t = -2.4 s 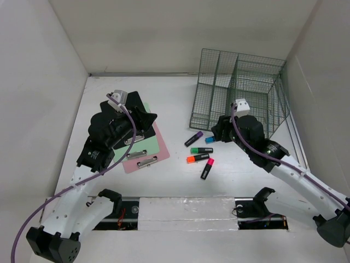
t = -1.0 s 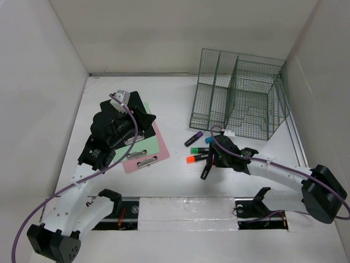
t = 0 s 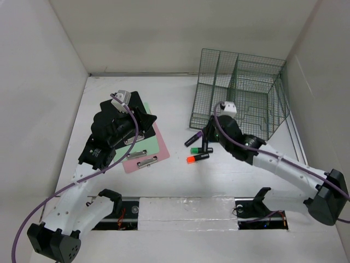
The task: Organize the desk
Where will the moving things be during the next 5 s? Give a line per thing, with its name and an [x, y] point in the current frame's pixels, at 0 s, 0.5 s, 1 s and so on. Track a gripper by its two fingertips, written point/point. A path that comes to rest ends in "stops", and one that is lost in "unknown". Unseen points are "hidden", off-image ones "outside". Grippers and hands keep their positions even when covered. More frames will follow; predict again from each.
pink-capped highlighter: [206, 141] [203, 114] [202, 96] stops
blue-capped highlighter: hidden [215, 139] [215, 139] hidden [215, 139] hidden [216, 139] [215, 140] [215, 137] [211, 114] [207, 91]
robot's right gripper: [205, 129]/[209, 129] [203, 80]/[214, 82] [204, 123]/[204, 123] [207, 138]/[218, 138] [208, 134]/[221, 135] [210, 137]/[221, 139] [211, 140]/[226, 142] [210, 139]/[219, 140] [210, 139]/[214, 140] [203, 112]/[208, 112] [202, 83]/[215, 85]

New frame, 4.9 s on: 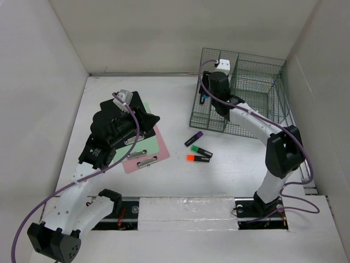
blue-capped highlighter: [207, 90] [207, 95] [206, 99] stops
purple-capped highlighter: [194, 139] [194, 139] [194, 139] [194, 137] [195, 134] [203, 105] [208, 91] stops
green-capped highlighter: [202, 151] [202, 151] [202, 151] [204, 152] [207, 153] [208, 153] [208, 153] [208, 153] [209, 153] [210, 146] [211, 120]
robot's left gripper: [154, 115]/[159, 116] [154, 115]/[159, 116] [155, 115]/[159, 117] [154, 115]/[159, 117] [153, 114]/[158, 116] [152, 114]/[158, 116] [151, 114]/[158, 116] [152, 114]/[158, 116] [152, 115]/[159, 116] [152, 115]/[159, 116] [144, 111]/[150, 112]
robot's right gripper: [204, 83]/[214, 85] [206, 110]/[206, 110] [192, 140]/[205, 137] [189, 135]/[199, 134] [192, 137]/[196, 137] [198, 96]/[203, 96] [199, 85]/[210, 84] [210, 126]/[212, 125] [206, 152]/[217, 149] [206, 146]/[211, 145] [209, 98]/[214, 98]

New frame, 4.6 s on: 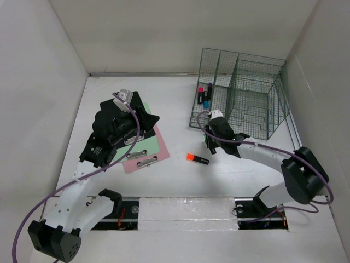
green-capped highlighter: [210, 144] [212, 111] [213, 83] [206, 95] [202, 98] [202, 99] stops
orange-capped highlighter: [198, 159] [198, 159] [198, 159] [198, 159] [198, 159] [198, 159] [198, 159] [198, 159] [201, 158] [204, 105] [203, 91]
robot's left gripper: [152, 115]/[158, 116] [142, 110]/[149, 111] stops
robot's right gripper: [207, 141]/[211, 140] [212, 86]/[217, 86] [210, 75]/[215, 75] [205, 73]/[213, 75] [208, 92]/[208, 92] [194, 149]/[207, 141] [190, 163]/[201, 153] [189, 152]/[192, 149] [193, 150]/[196, 148] [198, 91]/[202, 90] [200, 67]/[213, 67]

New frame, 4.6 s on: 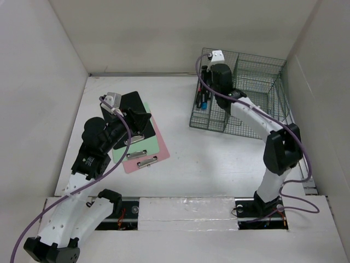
black clipboard: [126, 119] [126, 119] [126, 119] [126, 119] [126, 119] [126, 119] [128, 118] [136, 113] [142, 110] stops
robot's left gripper: [144, 112]/[150, 113] [144, 112]/[150, 113] [143, 114]/[152, 114] [138, 129]/[149, 129] [136, 136]/[147, 138] [135, 139]/[147, 141] [146, 135]/[151, 136] [159, 126]/[160, 126] [158, 113]/[171, 115] [146, 119]/[159, 123] [149, 127]/[161, 132]
robot's right gripper: [201, 78]/[205, 78] [199, 68]/[215, 67] [205, 106]/[205, 106] [205, 114]/[207, 114] [208, 112]/[210, 111] stops

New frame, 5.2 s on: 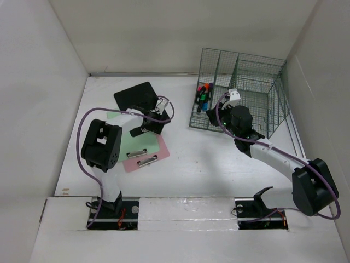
black clipboard: [141, 108] [141, 108] [139, 113] [137, 118] [136, 119] [136, 119] [136, 119] [136, 119] [138, 117] [143, 118] [148, 121]
robot's left gripper: [149, 127]/[160, 132] [149, 117]/[161, 123] [151, 123]/[162, 128] [157, 126]/[158, 127] [162, 129]/[163, 129] [155, 125]/[158, 127] [152, 123]/[158, 125] [157, 127]/[157, 127] [158, 124]/[158, 124] [158, 124]/[159, 124] [163, 125]/[164, 125]
robot's right gripper: [207, 111]/[208, 110] [207, 111]/[208, 110] [207, 111]/[209, 110] [207, 110]/[209, 110] [206, 111]/[208, 111] [204, 112]/[207, 111] [204, 112]/[207, 111] [204, 112]/[207, 111] [196, 116]/[206, 112] [179, 124]/[190, 122] [166, 122]/[175, 125]

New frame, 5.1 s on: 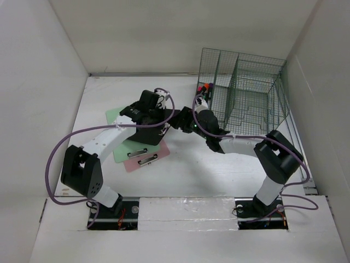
black clipboard: [149, 122] [148, 125] [162, 101] [225, 72] [259, 76] [263, 85] [262, 86] [264, 86] stops
robot's left gripper: [164, 126]/[165, 126] [165, 130]/[166, 130] [148, 112]/[156, 114] [150, 113]/[159, 115] [153, 113]/[161, 115] [153, 114]/[162, 116] [154, 114]/[163, 116] [155, 114]/[163, 117] [155, 115]/[164, 117] [155, 114]/[163, 117] [158, 125]/[166, 127]
robot's right gripper: [167, 120]/[175, 123] [169, 126]/[170, 126] [176, 106]/[177, 106] [236, 80]/[237, 80] [273, 103]/[274, 104] [278, 105]/[278, 106] [273, 103]/[273, 104] [269, 98]/[276, 111] [268, 114]/[277, 126] [262, 118]/[276, 128] [250, 126]/[250, 126]

